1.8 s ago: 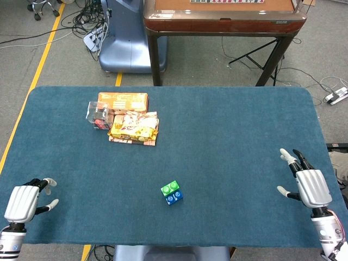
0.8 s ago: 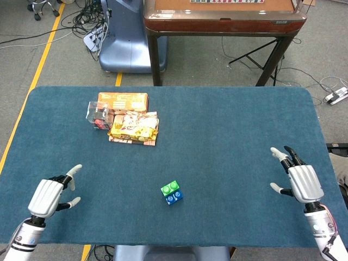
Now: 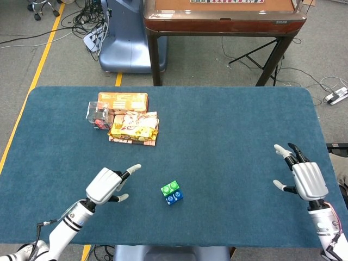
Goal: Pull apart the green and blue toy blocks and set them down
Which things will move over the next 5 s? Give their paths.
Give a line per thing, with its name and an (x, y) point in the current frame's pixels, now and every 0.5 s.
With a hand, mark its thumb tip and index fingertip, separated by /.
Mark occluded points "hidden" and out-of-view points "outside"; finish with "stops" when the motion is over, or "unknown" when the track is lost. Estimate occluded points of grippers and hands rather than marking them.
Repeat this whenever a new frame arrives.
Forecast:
left hand: (128, 195)/(141, 165) (139, 195)/(153, 166) (153, 201)/(170, 172) (160, 203)/(179, 175) (167, 204)/(187, 178) (169, 204)/(191, 181) (170, 206)/(194, 186) (171, 208)/(196, 192) (171, 209)/(196, 194) (172, 208)/(197, 193) (177, 207)/(204, 192)

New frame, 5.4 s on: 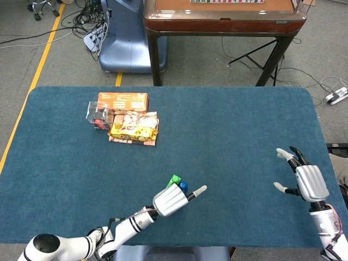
green toy block: (173, 184) (173, 184) (173, 184) (173, 184) (173, 184) (173, 184) (173, 184) (172, 184) (170, 183) (148, 158) (140, 146)
blue toy block: (179, 189) (179, 189) (179, 189) (179, 189) (179, 189) (179, 189) (179, 189) (178, 188) (177, 187) (158, 159) (152, 144)
left hand: (181, 203)/(206, 187) (172, 207)/(197, 191) (152, 199)/(176, 175) (160, 197)/(180, 173) (168, 196)/(185, 172) (169, 195)/(183, 174) (169, 194)/(181, 175) (168, 194)/(178, 174) (168, 193)/(175, 174) (151, 169)/(150, 148) (145, 156)/(140, 135)
right hand: (274, 183)/(277, 149) (275, 183)/(277, 149) (272, 181)/(274, 147) (272, 181)/(273, 147) (272, 181)/(273, 148) (272, 182)/(274, 148) (272, 182)/(274, 149) (270, 181)/(272, 148) (267, 179)/(268, 147) (244, 169)/(241, 138) (213, 156)/(208, 125)

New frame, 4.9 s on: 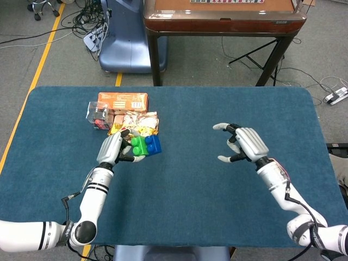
green toy block: (139, 146) (141, 145) (141, 145) (142, 146) (144, 147) (141, 147) (138, 150) (135, 170) (153, 191) stops
blue toy block: (152, 145) (154, 143) (155, 143) (156, 145) (157, 146) (159, 146) (168, 148) (190, 158) (170, 177) (180, 179) (179, 179)
left hand: (145, 156)/(139, 135) (146, 155)/(141, 134) (147, 155)/(142, 134) (148, 156)/(143, 135) (149, 158)/(144, 136) (147, 157)/(142, 136) (142, 159)/(138, 139) (136, 179)/(136, 160) (127, 175)/(123, 139) (81, 157)/(69, 125) (34, 172)/(23, 141)
right hand: (218, 157)/(213, 128) (187, 153)/(180, 115) (173, 154)/(165, 116) (166, 156)/(158, 119) (161, 156)/(155, 127) (163, 156)/(158, 135) (172, 157)/(167, 137) (195, 167)/(188, 148) (211, 160)/(201, 123) (250, 155)/(245, 114) (284, 163)/(283, 127)

